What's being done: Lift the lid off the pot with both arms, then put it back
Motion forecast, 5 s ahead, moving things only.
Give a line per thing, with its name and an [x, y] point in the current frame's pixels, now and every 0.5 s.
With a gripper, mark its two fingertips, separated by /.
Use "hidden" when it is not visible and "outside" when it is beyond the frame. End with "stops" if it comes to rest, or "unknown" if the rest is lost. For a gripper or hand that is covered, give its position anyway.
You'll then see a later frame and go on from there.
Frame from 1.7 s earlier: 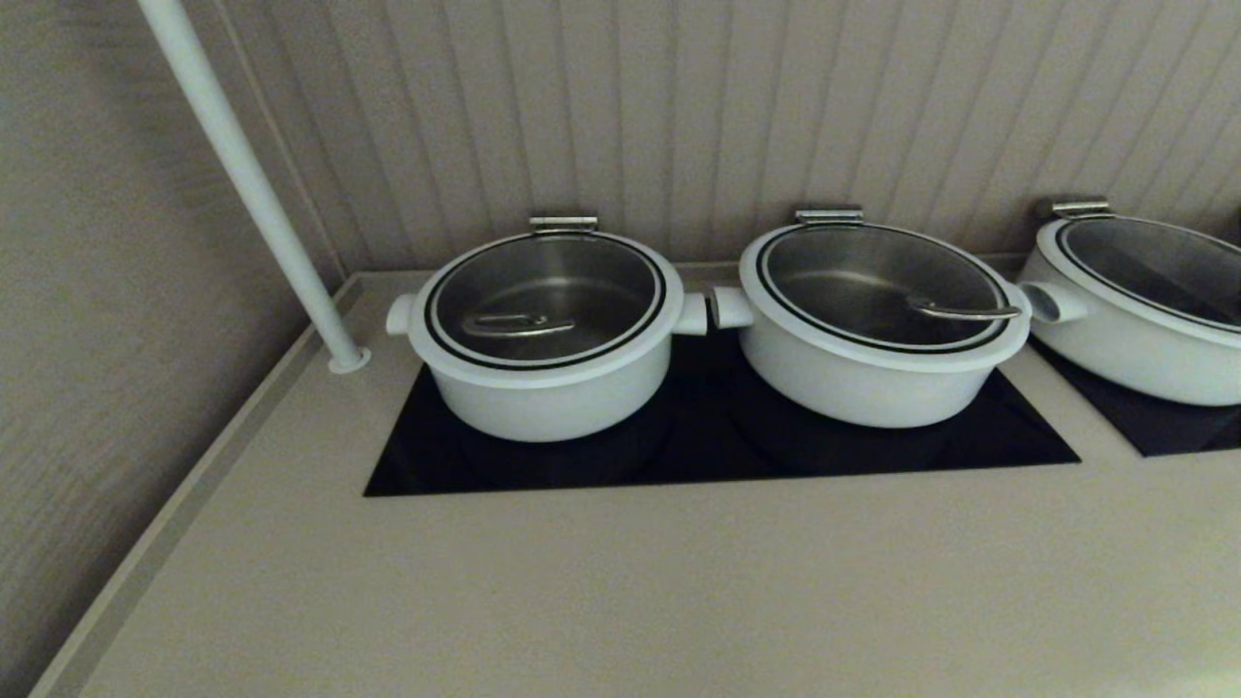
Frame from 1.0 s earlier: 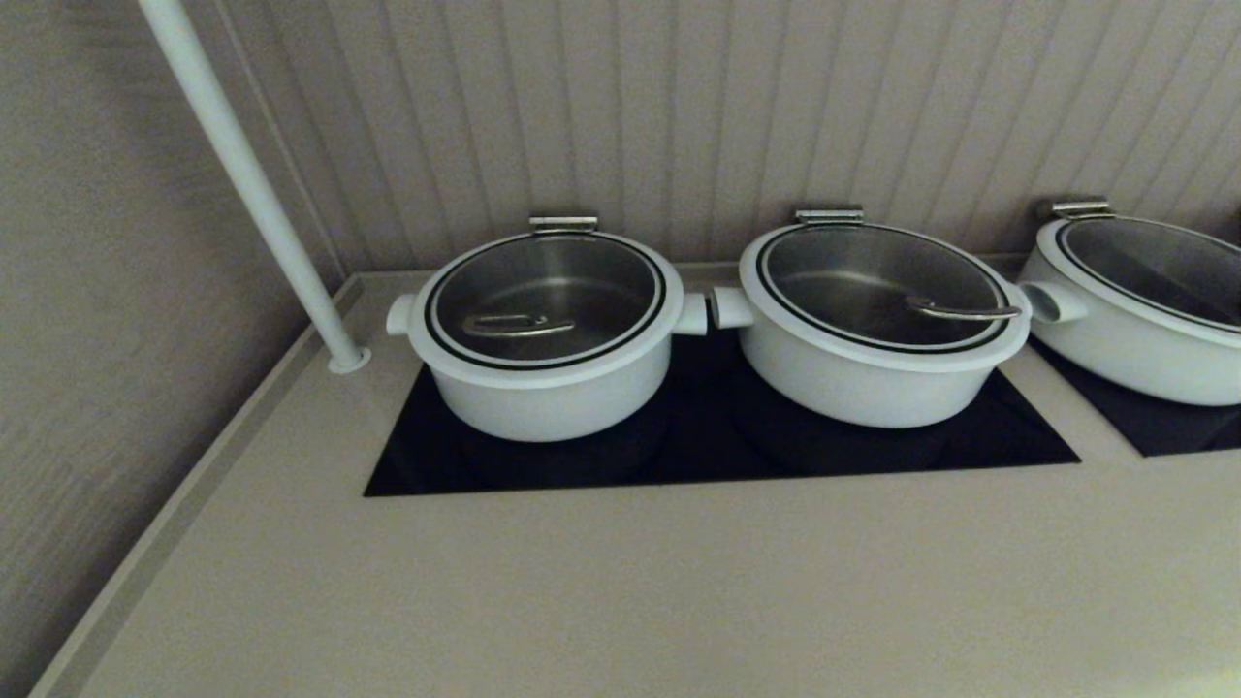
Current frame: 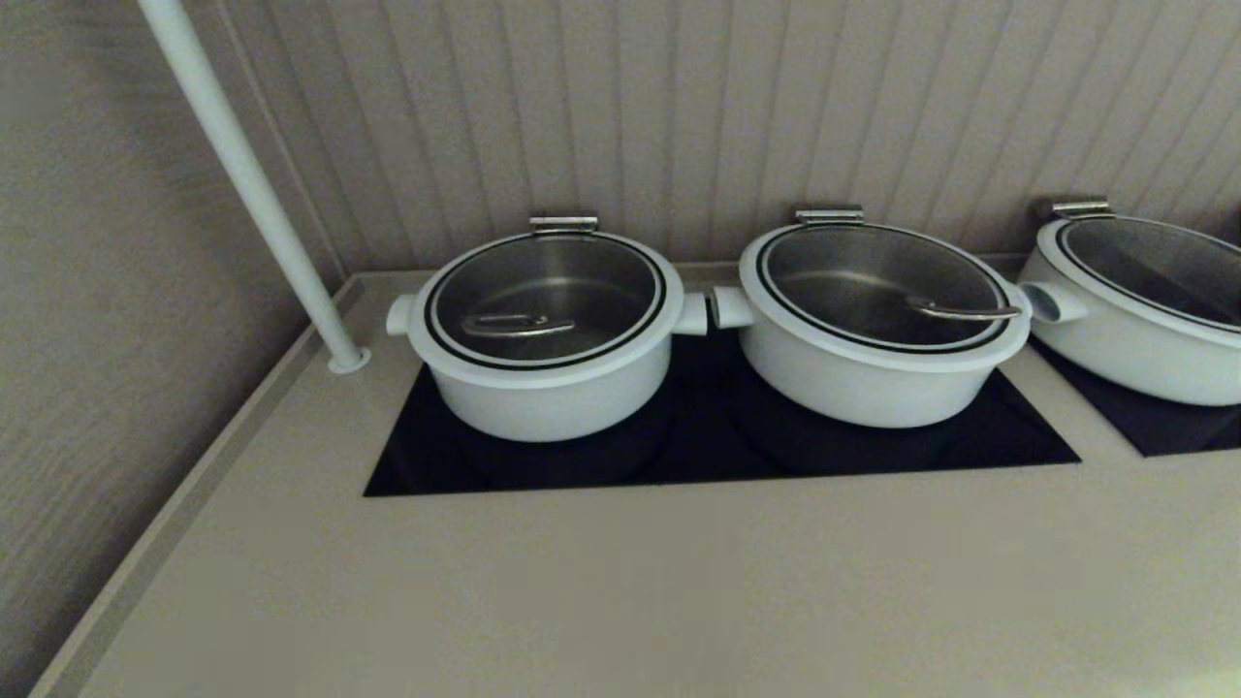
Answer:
robot's left gripper: outside outside [65, 639]/[70, 644] [191, 514]/[194, 517] [296, 490]/[298, 492] [354, 455]/[356, 457] [414, 415]/[416, 418] [448, 395]/[450, 397] [475, 366]/[477, 368] [495, 349]/[498, 350] [506, 353]/[508, 354]

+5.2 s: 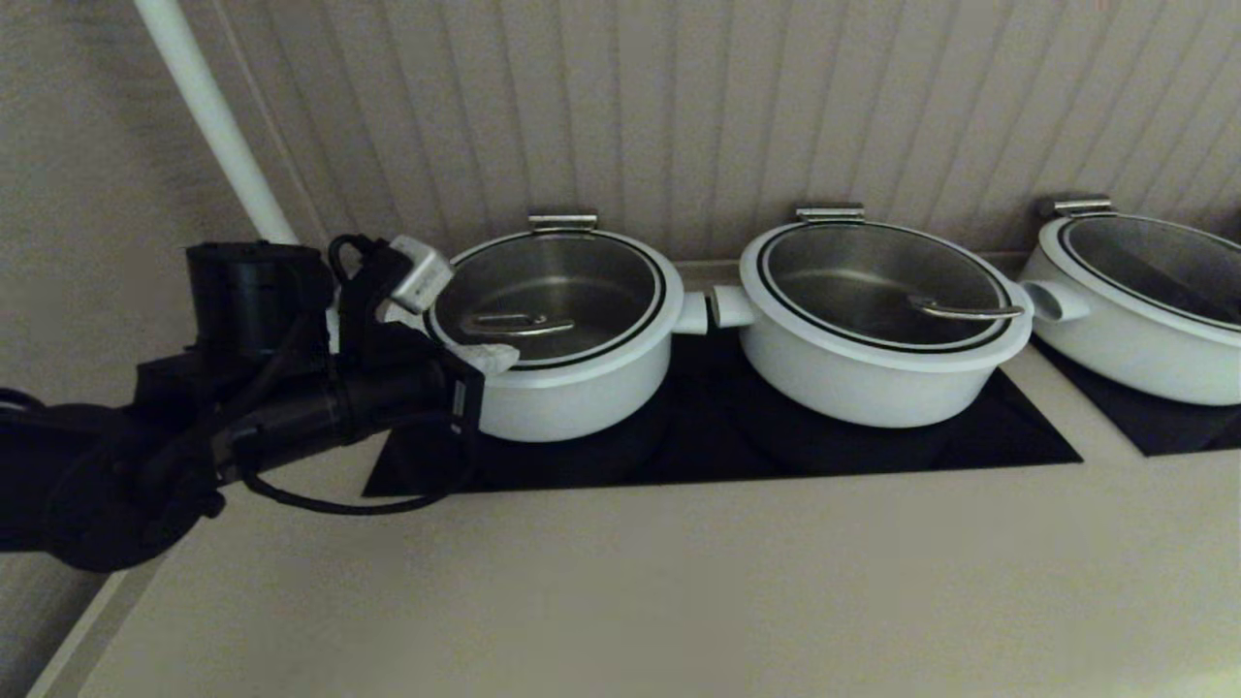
glass pot lid with white rim: [545, 302] [545, 302] [545, 302] [545, 298] [544, 291] [543, 284] [542, 275] [541, 265] stops
robot's left gripper: [517, 350]/[519, 352] [529, 350]/[531, 351] [526, 346]/[528, 347] [527, 321]/[530, 322] [521, 307]/[524, 308] [499, 289]/[502, 290] [492, 257]/[494, 258] [491, 242]/[493, 243] [493, 230]/[496, 231] stops

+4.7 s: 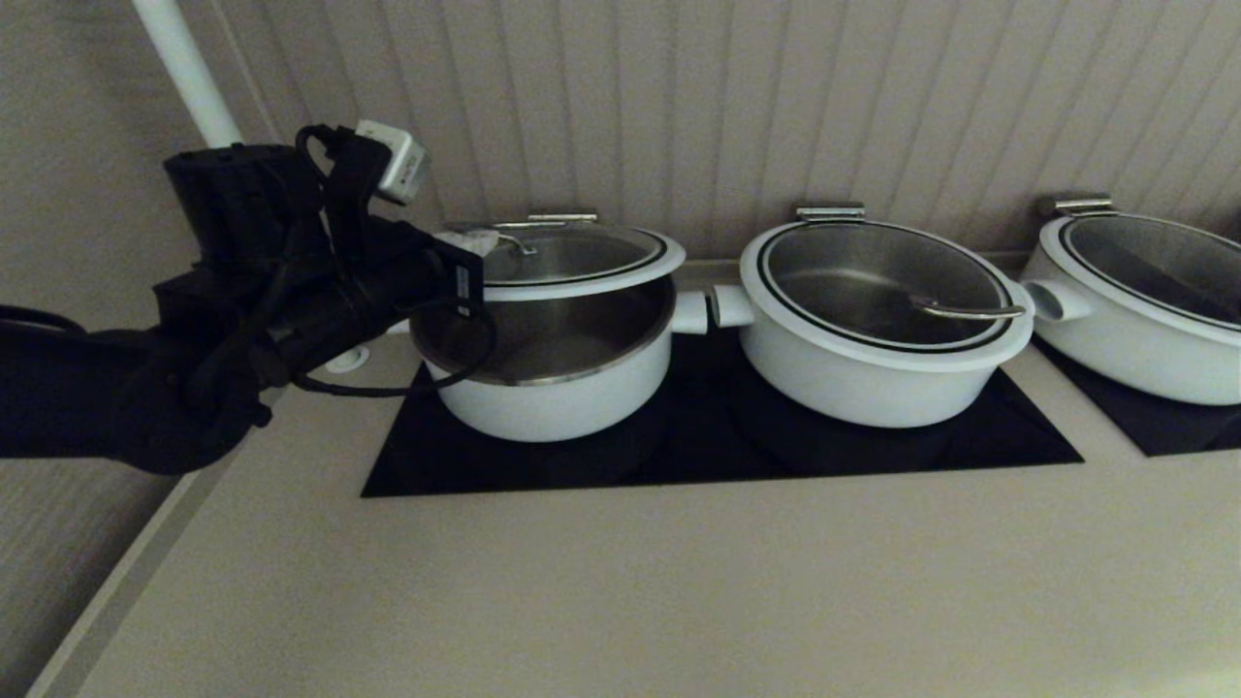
robot's right gripper: outside outside [1153, 507]/[1157, 503] [982, 458]/[983, 454] [827, 413]/[828, 409] [723, 373]/[724, 369] [695, 354]/[697, 351] [672, 328]/[674, 325] [653, 310]/[654, 307] [626, 298]/[628, 295] [620, 314]/[622, 312]

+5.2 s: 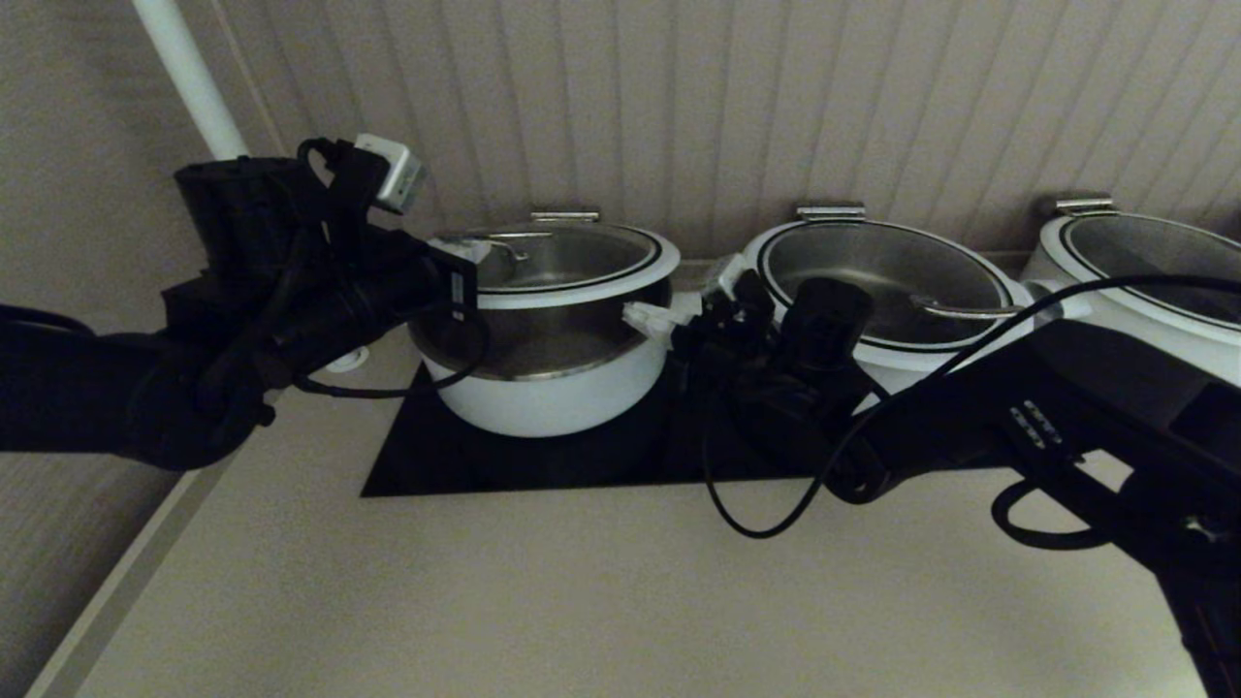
robot's left gripper: [478, 240]/[481, 241] [478, 241]/[481, 242] [473, 247]/[476, 247] [465, 231]/[467, 232] [447, 237]/[450, 238] [428, 266]/[431, 267] [409, 302]/[413, 303] [412, 324]/[415, 325] [435, 323]/[438, 324] [450, 295]/[453, 296] [458, 283]/[461, 284]
robot's right gripper: [620, 306]/[622, 304] [615, 275]/[618, 273] [611, 258]/[614, 256] [609, 261]/[611, 259] [608, 261]/[611, 259] [609, 261]/[611, 259] [609, 258]/[611, 256] stops

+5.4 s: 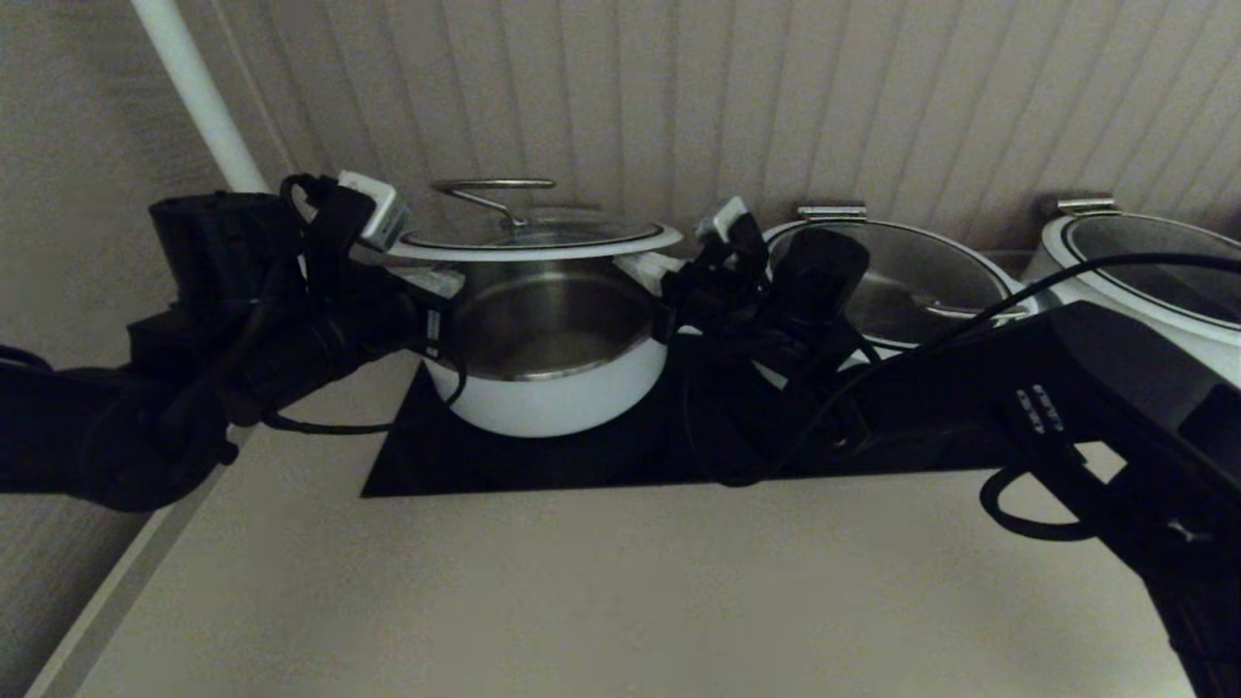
robot's right gripper: [612, 243]/[614, 241] [617, 253]/[619, 250] [626, 266]/[628, 264] [648, 307]/[650, 304] [671, 317]/[673, 315] [715, 342]/[718, 339] [804, 390]/[806, 387] [913, 406]/[917, 404] [1070, 416]/[1075, 415] [1110, 511]/[1115, 510] [1170, 667]/[1175, 666]

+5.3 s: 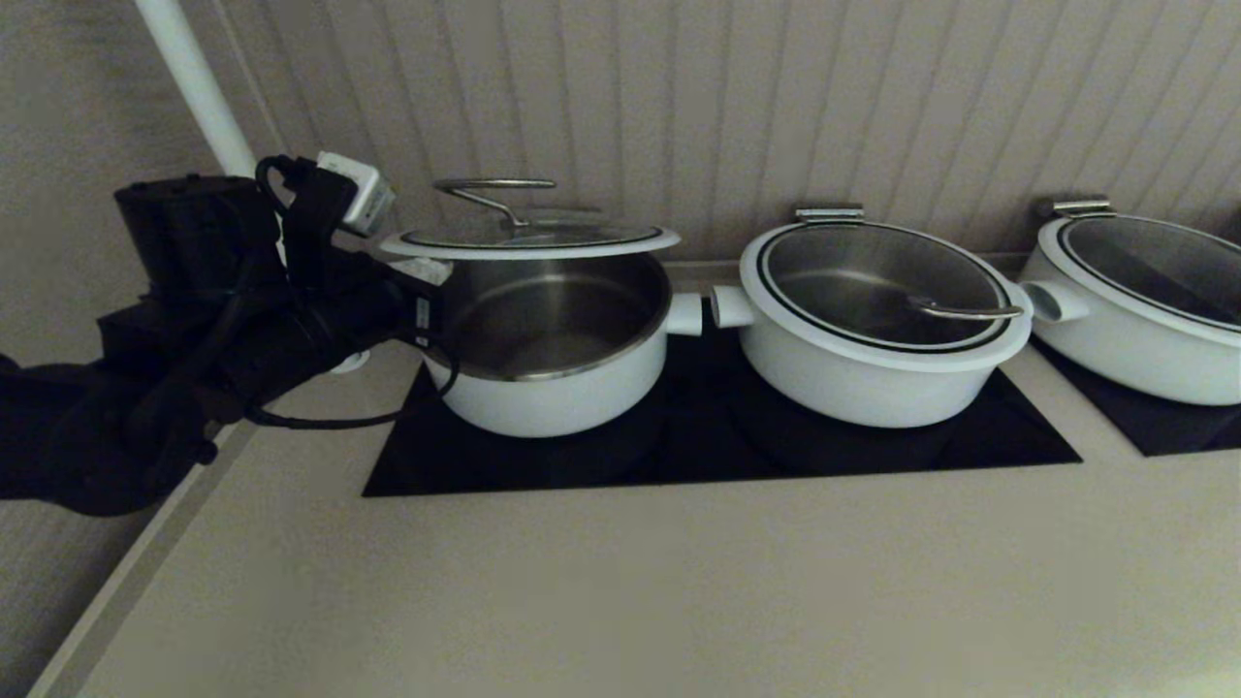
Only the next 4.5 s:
glass pot lid with white rim: [529, 235] [529, 235] [529, 233] [529, 233] [529, 227] [529, 218] [529, 202] [531, 182] [533, 165] [533, 161]
robot's left gripper: [445, 259]/[448, 260] [443, 258]/[446, 259] [444, 257]/[448, 258] [442, 254]/[445, 255] [437, 243]/[440, 244] [437, 230]/[440, 231] [439, 199]/[442, 200] [437, 156]/[441, 156] [440, 123]/[443, 124] [439, 103]/[443, 104]

